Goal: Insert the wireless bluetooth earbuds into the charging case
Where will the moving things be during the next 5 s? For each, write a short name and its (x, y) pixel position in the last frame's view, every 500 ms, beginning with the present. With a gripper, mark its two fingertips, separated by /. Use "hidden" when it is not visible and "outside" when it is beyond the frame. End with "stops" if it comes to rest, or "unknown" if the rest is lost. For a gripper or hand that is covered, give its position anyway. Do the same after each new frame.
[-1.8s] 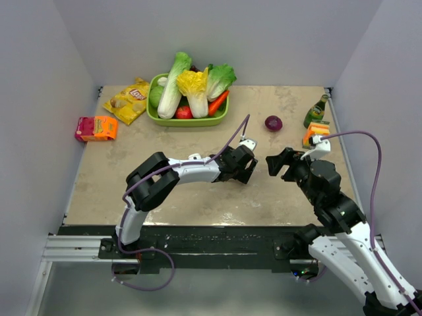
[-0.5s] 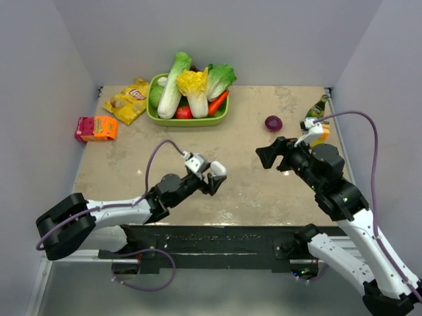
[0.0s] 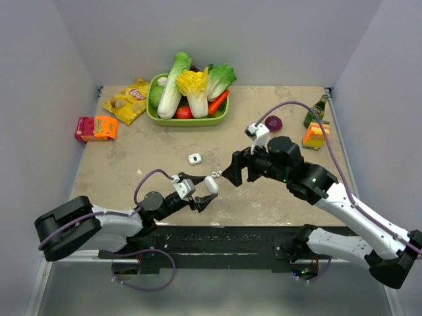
white oval charging case: (211, 185) (213, 186) (213, 186) (212, 185) (212, 183) (211, 182) (210, 180) (210, 180) (212, 177) (222, 175) (230, 175)
robot's left gripper: (208, 178)/(218, 193) (210, 177)/(220, 195) (210, 176)/(220, 194) (209, 176)/(219, 193) (208, 174)/(218, 191) (206, 173)/(217, 190) (205, 172)/(216, 189) (205, 172)/(216, 189) (207, 170)/(218, 187) (210, 171)/(224, 190) (218, 175)/(223, 196)
robot's right gripper: (223, 173)/(240, 162) (213, 179)/(231, 168) (210, 179)/(227, 168) (210, 179)/(227, 168) (212, 175)/(230, 165) (215, 172)/(232, 163) (212, 173)/(220, 168) (210, 174)/(216, 170) (216, 170)/(216, 170) (224, 163)/(224, 162) (234, 164)/(234, 163)

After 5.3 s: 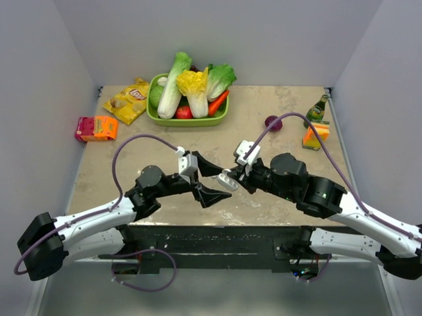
white oval charging case: (228, 181) (229, 180) (228, 182) (223, 184) (214, 186) (206, 188) (200, 189) (195, 190) stops
robot's left gripper: (227, 172)/(231, 194) (231, 178)/(233, 198) (231, 177)/(232, 196) (232, 182)/(232, 190) (231, 184)/(231, 191) (217, 186)/(218, 192) (196, 192)/(197, 200) (193, 193)/(194, 201) (194, 189)/(194, 197) stops
robot's right gripper: (229, 171)/(229, 170) (231, 170)/(231, 170) (229, 172)/(229, 171) (228, 173)/(229, 172) (225, 177)/(230, 169) (226, 160)/(243, 150) (231, 175)/(246, 171) (228, 176)/(236, 174) (221, 170)/(229, 168) (220, 165)/(227, 164) (214, 169)/(223, 166)

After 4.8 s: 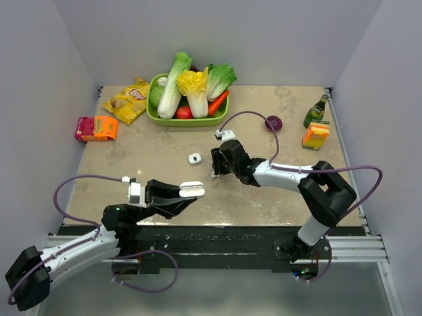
robot's right gripper: (213, 166)/(222, 163) (213, 174)/(222, 170) (215, 174)/(218, 173) (217, 180)/(217, 180) (219, 174)/(220, 174) (218, 174)/(221, 173) (216, 172)/(220, 170) (214, 173)/(219, 171) (210, 173)/(217, 171) stops

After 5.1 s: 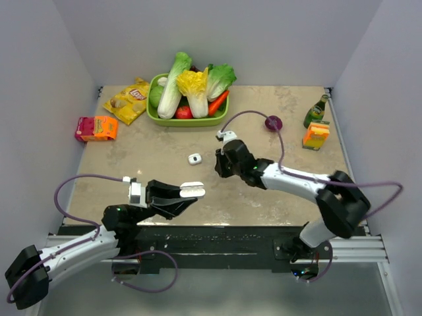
white oval charging case: (192, 190) (201, 196) (211, 202) (218, 206) (219, 205) (219, 203) (219, 202) (207, 204) (200, 202) stops
white earbud: hidden hidden hidden (215, 201) (214, 203) (214, 203) (213, 202) (202, 204) (195, 203) stops
robot's left gripper: (196, 189)/(197, 197) (207, 192)/(208, 199) (220, 203)/(219, 210) (222, 206)/(220, 213) (222, 206)/(220, 213) (222, 203)/(221, 210) (221, 202)/(220, 210) (210, 205)/(209, 213) (204, 201)/(204, 209) stops
robot's right gripper: (216, 167)/(218, 167) (227, 158)/(228, 157) (219, 193)/(219, 192) (216, 201)/(216, 200) (216, 204)/(216, 203) (214, 204)/(215, 199) (226, 184)/(232, 172) (238, 172)/(239, 171) (221, 175)/(221, 175) (219, 170)/(219, 170) (222, 167)/(222, 167)

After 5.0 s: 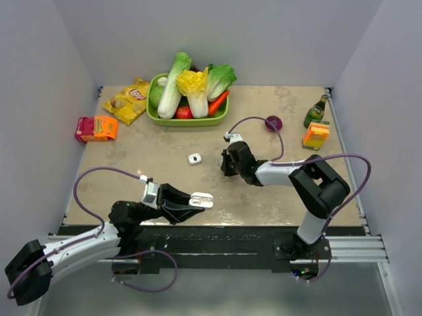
white oval charging case: (201, 201) (201, 201) (202, 201) (202, 202) (202, 202) (202, 202) (202, 202) (201, 200) (204, 199) (212, 202) (213, 204)
white earbud: (196, 202) (196, 202) (196, 203) (196, 203) (196, 203) (196, 203) (196, 203) (195, 202) (198, 200) (206, 203) (208, 204)
white earbud: (222, 163) (222, 163) hidden hidden hidden hidden hidden (221, 152) (227, 171) (227, 201) (222, 208)
robot's left gripper: (204, 200)/(204, 208) (204, 200)/(204, 208) (205, 201)/(205, 208) (205, 201)/(205, 209) (205, 202)/(205, 209) (205, 202)/(205, 209) (205, 202)/(205, 209) (204, 201)/(204, 208) (206, 198)/(207, 205) (214, 202)/(214, 209) (216, 205)/(215, 213)
robot's right gripper: (222, 167)/(222, 167) (223, 163)/(226, 163) (217, 163)/(223, 161) (216, 163)/(221, 161) (216, 164)/(222, 162) (219, 162)/(224, 161) (224, 160)/(226, 159) (228, 153)/(228, 153) (229, 170)/(229, 170) (229, 202)/(229, 202) (223, 211)/(223, 210)

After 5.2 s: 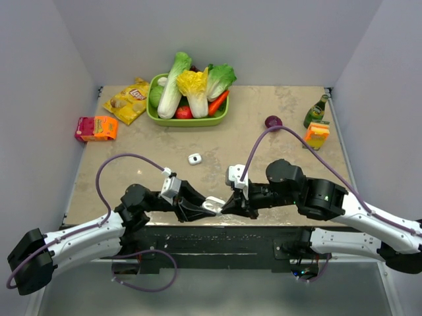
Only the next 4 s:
white oval charging case: (214, 205) (212, 205) (212, 203) (213, 203) (213, 203) (212, 203) (212, 201) (214, 185) (213, 170)
robot's left gripper: (216, 206)/(215, 213) (216, 205)/(215, 213) (216, 204)/(215, 212) (215, 204)/(215, 211) (215, 203)/(214, 211) (215, 202)/(214, 210) (215, 200)/(215, 207) (216, 184)/(219, 188) (212, 170)/(217, 171)
robot's right gripper: (222, 210)/(222, 209) (219, 207)/(219, 206) (217, 212)/(218, 203) (232, 178)/(233, 177) (219, 181)/(219, 181) (214, 192)/(214, 192) (214, 193)/(214, 193) (231, 178)/(241, 173) (232, 177)/(243, 173)

